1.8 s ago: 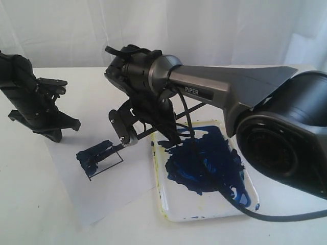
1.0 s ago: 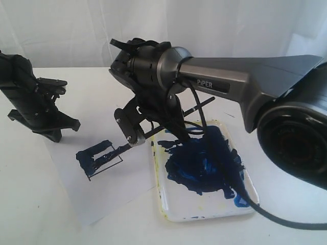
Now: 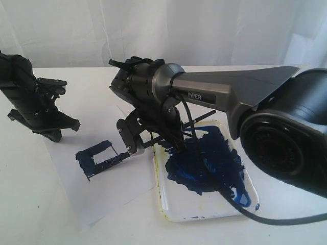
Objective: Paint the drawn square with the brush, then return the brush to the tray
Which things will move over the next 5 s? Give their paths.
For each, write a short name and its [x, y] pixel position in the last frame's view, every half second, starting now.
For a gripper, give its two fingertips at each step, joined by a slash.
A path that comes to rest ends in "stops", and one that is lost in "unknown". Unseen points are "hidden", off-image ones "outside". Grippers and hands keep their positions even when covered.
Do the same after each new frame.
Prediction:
long black paintbrush: [155, 140] [157, 134] [159, 130] [158, 135] [161, 120] [162, 121] [162, 122] stops
white paper with drawn square: [104, 162] [104, 154] [105, 151] stops
robot's right gripper: [179, 135]/[177, 131] [183, 126]/[181, 122] [185, 123]/[183, 119] [180, 131]/[178, 126] [185, 113]/[182, 109] [183, 118]/[181, 114] [186, 109]/[184, 105] [189, 107]/[187, 103] [185, 117]/[182, 113] [187, 113]/[184, 108] [188, 114]/[185, 109]

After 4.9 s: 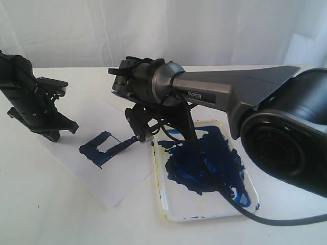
long black paintbrush: [160, 125] [161, 121] [162, 118] [163, 113] [164, 108] [164, 109] [164, 109] [162, 111] [160, 112] [157, 114] [157, 118]
robot's right gripper: [188, 115]/[185, 110] [191, 105]/[188, 101] [191, 102]/[189, 98] [192, 99]/[189, 95] [187, 99]/[185, 95] [178, 107]/[175, 103] [187, 100]/[184, 96] [180, 99]/[178, 95] [185, 105]/[182, 101] [176, 105]/[174, 101] [183, 111]/[180, 107]

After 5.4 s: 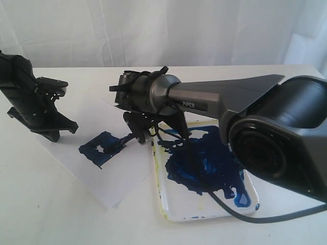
long black paintbrush: [158, 122] [151, 117] [149, 120] [152, 125] [152, 120] [153, 116] [154, 113] [198, 106] [237, 112] [253, 123] [256, 131]
robot's right gripper: [180, 111]/[177, 107] [174, 110]/[172, 106] [170, 115]/[167, 111] [181, 118]/[179, 114] [172, 113]/[170, 109] [177, 119]/[175, 115] [182, 106]/[180, 102] [222, 103]/[220, 99] [252, 106]/[250, 101] [282, 126]/[279, 122] [278, 133]/[275, 128]

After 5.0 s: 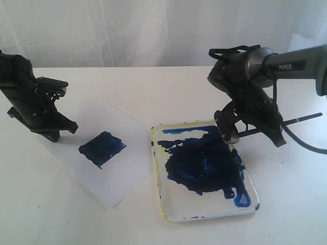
long black paintbrush: [256, 131] [244, 132] [242, 132] [238, 136] stops
robot's left gripper: [56, 139]/[57, 139] [56, 139]/[57, 139] [56, 139]/[57, 139] [56, 139]/[57, 139] [56, 139]/[57, 139] [56, 139]/[57, 139] [52, 113]/[54, 113] [18, 135]/[20, 135] outside outside outside
robot's right gripper: [278, 133]/[275, 128] [267, 134]/[265, 129] [266, 133]/[264, 129] [264, 138]/[261, 133] [267, 145]/[260, 130] [247, 131]/[243, 115] [248, 119]/[254, 113] [291, 124]/[291, 124] [313, 127]/[313, 127] outside outside

